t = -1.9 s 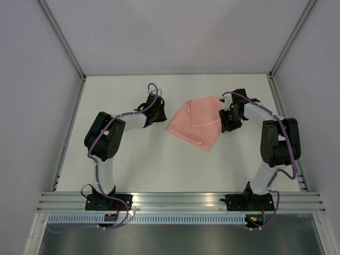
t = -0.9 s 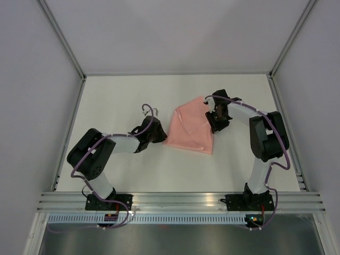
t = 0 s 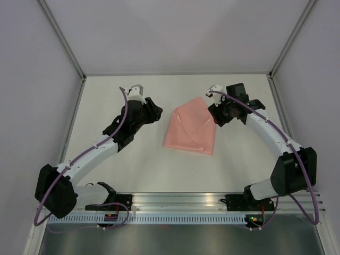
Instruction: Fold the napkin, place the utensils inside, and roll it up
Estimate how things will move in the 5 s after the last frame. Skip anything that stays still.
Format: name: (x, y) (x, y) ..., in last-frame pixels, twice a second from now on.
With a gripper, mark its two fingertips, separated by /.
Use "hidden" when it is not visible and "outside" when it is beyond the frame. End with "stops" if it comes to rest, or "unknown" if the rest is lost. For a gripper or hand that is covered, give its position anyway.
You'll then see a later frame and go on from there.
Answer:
robot's left gripper: (155, 110)/(162, 109) (144, 106)/(151, 105) (145, 110)/(152, 108) (147, 118)/(154, 118) (150, 123)/(157, 123) (157, 129)/(164, 130) (167, 137)/(173, 140) (176, 140)/(182, 148) (184, 145)/(187, 154) (187, 142)/(188, 152) (186, 140)/(187, 150)
robot's right gripper: (215, 121)/(222, 115) (193, 150)/(195, 139) (188, 151)/(190, 140) (189, 152)/(191, 143) (191, 150)/(191, 145) (191, 148)/(191, 146) (191, 147)/(191, 146) stops

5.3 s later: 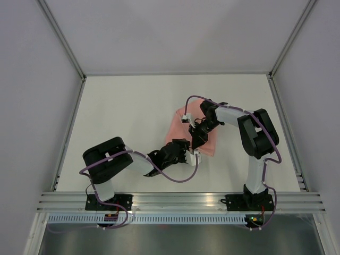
robot's left gripper: (186, 139)/(188, 150) (187, 138)/(188, 147) (190, 148)/(190, 148) (193, 152)/(193, 152) (193, 155)/(193, 155) (192, 155)/(192, 155) (193, 154)/(193, 154) (194, 155)/(194, 155) (194, 155)/(194, 155) (194, 154)/(194, 155) (193, 145)/(193, 145)
robot's right gripper: (193, 149)/(193, 148) (193, 149)/(193, 148) (195, 149)/(195, 148) (198, 154)/(199, 149) (205, 150)/(208, 143) (215, 139)/(220, 132) (209, 151)/(212, 141) (197, 158)/(198, 146) (196, 156)/(197, 145) (196, 154)/(196, 152) (198, 151)/(198, 150)

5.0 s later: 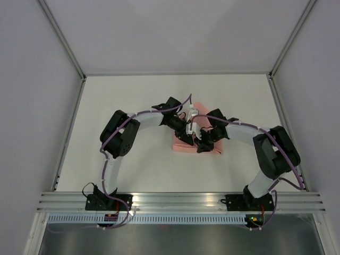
pink napkin: (198, 131) (198, 131) (202, 135) (202, 136) (202, 136) (202, 136) (203, 136) (203, 139) stops
robot's left gripper: (192, 144)/(193, 144) (183, 132)/(184, 133) (193, 142)/(195, 146) (197, 151)/(198, 158) (200, 152)/(201, 157) (201, 156)/(201, 156) (202, 157)/(202, 157) (202, 158)/(202, 158) (202, 160)/(202, 160) (202, 160)/(202, 160) (201, 158)/(202, 159)
robot's right gripper: (198, 151)/(198, 150) (198, 152)/(198, 151) (201, 155)/(201, 155) (201, 155)/(201, 155) (201, 155)/(201, 155) (202, 155)/(202, 155) (206, 146)/(208, 141) (220, 140)/(225, 133) (211, 160)/(214, 147) (204, 164)/(205, 152) (203, 160)/(204, 157)

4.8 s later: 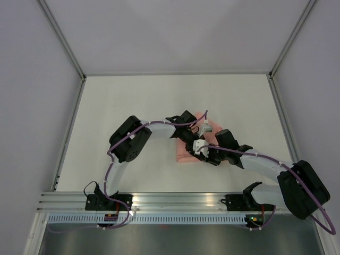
robot's left gripper: (202, 160)/(202, 160) (196, 151)/(198, 153) (183, 131)/(186, 133) (197, 147)/(200, 153) (199, 157)/(201, 164) (202, 157)/(203, 162) (204, 159)/(205, 162) stops
robot's right gripper: (204, 160)/(204, 156) (203, 159)/(203, 157) (204, 157)/(204, 155) (205, 161)/(205, 160) (205, 161)/(205, 161) (206, 161)/(206, 161) (207, 162)/(207, 161) (208, 152)/(210, 148) (217, 147)/(220, 138) (207, 164)/(209, 150) (205, 161)/(205, 155)

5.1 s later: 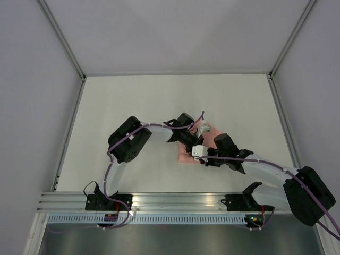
pink napkin: (203, 143) (203, 143) (205, 143) (209, 144) (210, 145) (210, 147) (211, 147) (213, 146) (212, 147) (210, 147) (209, 147)
robot's left gripper: (203, 160)/(203, 161) (198, 154)/(200, 156) (185, 134)/(188, 137) (187, 138)/(191, 143) (202, 158)/(204, 165) (207, 155)/(209, 165) (209, 161)/(209, 163) (211, 160)/(211, 162) (209, 160)/(209, 162) (209, 158)/(209, 159) (208, 158)/(209, 158)
robot's right gripper: (205, 161)/(205, 157) (204, 161)/(204, 158) (205, 159)/(205, 157) (208, 158)/(208, 157) (210, 161)/(210, 161) (210, 161)/(210, 161) (210, 161)/(210, 161) (212, 160)/(213, 157) (215, 143)/(218, 135) (219, 154)/(222, 142) (211, 164)/(214, 151)

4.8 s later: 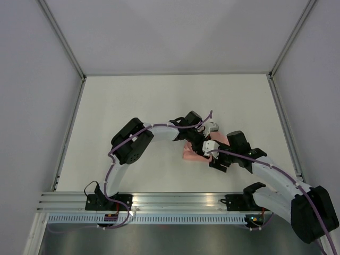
robot's left gripper: (208, 158)/(209, 158) (208, 159)/(208, 159) (202, 156)/(203, 158) (191, 141)/(194, 144) (197, 150)/(200, 156) (206, 155)/(207, 163) (207, 153)/(208, 159) (208, 154)/(209, 158) (208, 154)/(209, 157) (207, 152)/(207, 154) (206, 156)/(207, 157)
robot's right gripper: (212, 166)/(214, 152) (211, 162)/(212, 154) (209, 160)/(210, 157) (209, 158)/(209, 156) (208, 158)/(208, 157) (208, 159)/(208, 158) (208, 158)/(209, 157) (210, 158)/(211, 155) (212, 146)/(216, 139) (221, 148)/(226, 138) (212, 162)/(214, 148)

